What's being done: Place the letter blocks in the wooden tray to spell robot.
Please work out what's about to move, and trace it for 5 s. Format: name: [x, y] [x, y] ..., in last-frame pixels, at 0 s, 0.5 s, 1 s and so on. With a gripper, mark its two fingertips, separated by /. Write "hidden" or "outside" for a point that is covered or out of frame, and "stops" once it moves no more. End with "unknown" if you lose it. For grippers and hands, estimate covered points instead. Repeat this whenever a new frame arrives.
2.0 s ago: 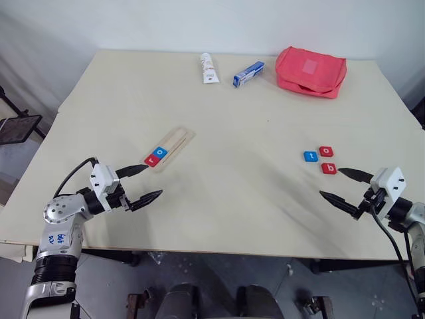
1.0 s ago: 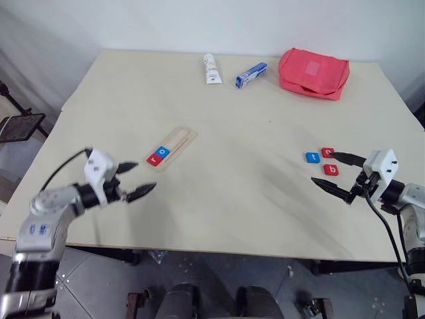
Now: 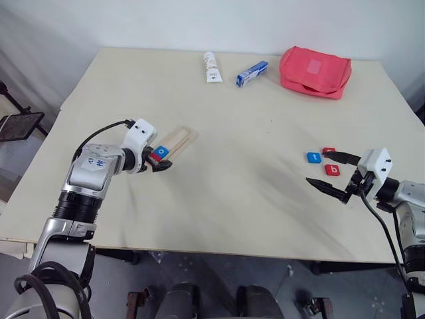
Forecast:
wooden tray: [172, 149] [171, 150] [170, 151] [179, 154] [192, 156] [193, 155] [192, 155] [190, 154] [196, 157] [212, 167] [228, 176]
red letter r block: [154, 159] [151, 159] [150, 160] [158, 162] [172, 163] [171, 162] [171, 161] [170, 160] [175, 162] [188, 169] [202, 176]
blue letter o block: [161, 152] [160, 153] [159, 154] [167, 156] [185, 157] [185, 155] [185, 155] [183, 154] [189, 157] [202, 165] [216, 175]
left gripper: [153, 149]/[173, 163] [152, 150]/[169, 162] [152, 151]/[167, 163] [160, 153]/[174, 166] [189, 155]/[201, 173] [179, 146]/[193, 163] [166, 152]/[181, 170] [165, 152]/[179, 171] [172, 154]/[184, 173] [185, 160]/[194, 182] [199, 167]/[206, 190]

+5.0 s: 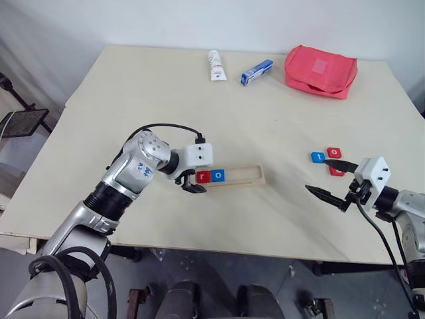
wooden tray: [230, 177] [260, 185] [267, 191] [273, 195] [270, 195] stops
red letter r block: [203, 177] [234, 180] [241, 186] [246, 189] [244, 188] stops
blue letter o block: [218, 175] [248, 181] [255, 188] [260, 191] [258, 190] stops
left gripper: [200, 167]/[207, 191] [232, 171]/[235, 194] [241, 177]/[243, 200] [247, 176]/[247, 199] [234, 133]/[241, 163] [205, 138]/[208, 172] [196, 160]/[199, 194] [199, 165]/[201, 200] [200, 170]/[200, 206] [200, 174]/[199, 209] [200, 176]/[199, 210]
right gripper: [305, 185]/[323, 161] [314, 188]/[334, 165] [323, 201]/[343, 175] [324, 198]/[345, 174] [327, 186]/[349, 164] [325, 172]/[355, 164] [331, 178]/[363, 175] [330, 180]/[362, 178] [329, 169]/[359, 168] [326, 167]/[350, 165] [324, 168]/[342, 168]

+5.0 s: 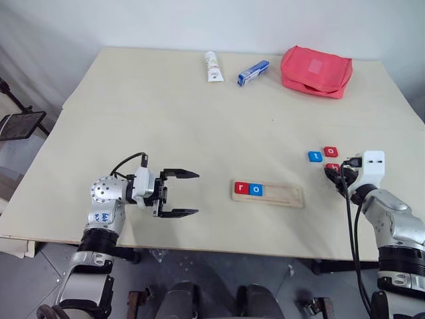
red letter b block: [333, 169] [331, 180] [328, 194] [326, 197] [328, 197] [327, 195] [324, 190] [312, 180] [279, 182] [271, 187] [272, 190]
left gripper: [200, 176]/[199, 211] [201, 172]/[201, 206] [202, 169]/[202, 202] [204, 174]/[204, 209] [203, 184]/[202, 221] [201, 186]/[202, 223] [201, 186]/[202, 224] [201, 185]/[202, 223] stops
right gripper: [324, 168]/[343, 168] [321, 179]/[340, 179] [316, 191]/[338, 193] [312, 197]/[339, 187] [316, 204]/[330, 182] [317, 205]/[324, 184] [317, 197]/[320, 182] [304, 185]/[307, 173] [273, 188]/[274, 175] [265, 194]/[265, 178] [266, 200]/[265, 176]

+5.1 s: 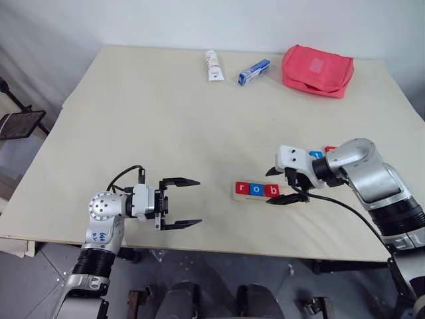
left gripper: [201, 183]/[203, 220] [202, 182]/[203, 219] [198, 182]/[199, 217] [196, 180]/[197, 215] [194, 177]/[195, 212] [193, 175]/[194, 209] [193, 175]/[193, 209] [192, 175]/[193, 209] [191, 178]/[192, 213] stops
right gripper: [266, 201]/[265, 176] [287, 194]/[288, 191] [279, 191]/[280, 189] [288, 184]/[289, 181] [314, 178]/[326, 173] [334, 177]/[362, 168] [332, 174]/[359, 166] [335, 159]/[362, 155] [326, 152]/[351, 149] [319, 148]/[339, 147] [320, 151]/[336, 149]

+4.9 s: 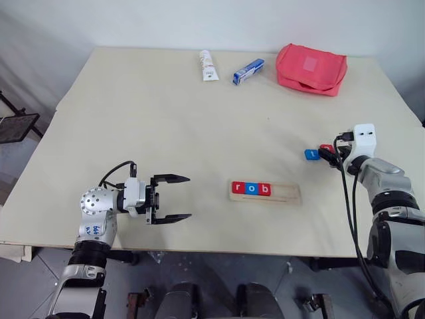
red letter o block: [327, 150] [334, 154] [326, 186] [334, 196] [331, 204] [331, 205] [331, 205] [330, 206] [307, 198] [280, 189] [281, 189]
left gripper: [191, 179]/[192, 215] [191, 182]/[191, 217] [187, 177]/[189, 212] [187, 177]/[187, 212] [188, 177]/[189, 212] [191, 177]/[193, 212] [191, 183]/[191, 219] [189, 189]/[189, 225] [191, 185]/[191, 221] [194, 181]/[194, 217] [193, 183]/[194, 218]
right gripper: [318, 150]/[335, 148] [327, 155]/[342, 152] [317, 187]/[335, 186] [326, 196]/[343, 196] [320, 207]/[342, 198] [314, 217]/[335, 197] [327, 222]/[327, 193] [329, 215]/[325, 199] [305, 205]/[304, 191] [278, 195]/[278, 182] [279, 197]/[279, 181]

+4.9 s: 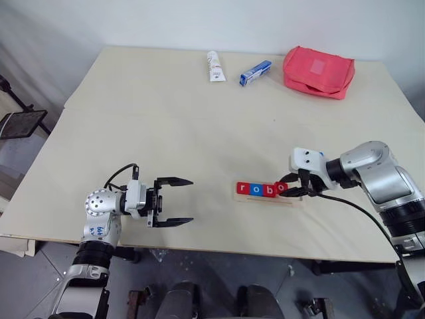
left gripper: [193, 183]/[194, 218] [194, 183]/[194, 218] [194, 182]/[195, 217] [194, 183]/[195, 218] [195, 181]/[196, 217] [196, 181]/[196, 217] [198, 177]/[198, 213] [199, 171]/[200, 207] [198, 173]/[199, 207] [197, 175]/[198, 209] [194, 184]/[193, 220]
right gripper: [279, 195]/[280, 181] [278, 202]/[278, 180] [275, 197]/[275, 177] [273, 192]/[273, 186] [286, 191]/[286, 188] [290, 194]/[291, 191] [289, 193]/[289, 191] [288, 191]/[289, 189] [321, 173]/[334, 165] [319, 161]/[346, 155] [307, 153]/[329, 150]

